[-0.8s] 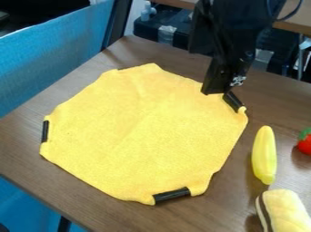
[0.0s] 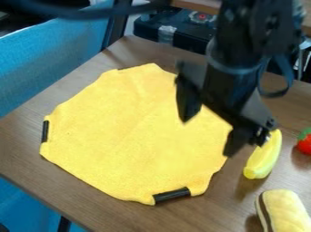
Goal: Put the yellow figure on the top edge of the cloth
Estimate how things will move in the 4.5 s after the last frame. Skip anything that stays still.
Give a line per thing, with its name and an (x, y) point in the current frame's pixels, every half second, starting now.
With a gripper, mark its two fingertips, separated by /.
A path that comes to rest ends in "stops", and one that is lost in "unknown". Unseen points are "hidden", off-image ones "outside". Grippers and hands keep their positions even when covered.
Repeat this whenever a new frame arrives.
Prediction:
yellow plush figure with brown stripes: (285, 216) (285, 216) (285, 216) (288, 222) (266, 230) (183, 161) (137, 96) (112, 59) (115, 64) (121, 74)
black robot gripper: (185, 122)/(227, 156) (221, 182)/(281, 196) (253, 224)/(309, 230) (270, 230)/(309, 230) (249, 230)/(285, 230) (159, 159)/(196, 161) (115, 99)/(147, 95) (95, 65)/(121, 58) (99, 70)/(125, 64) (106, 79)/(133, 74)

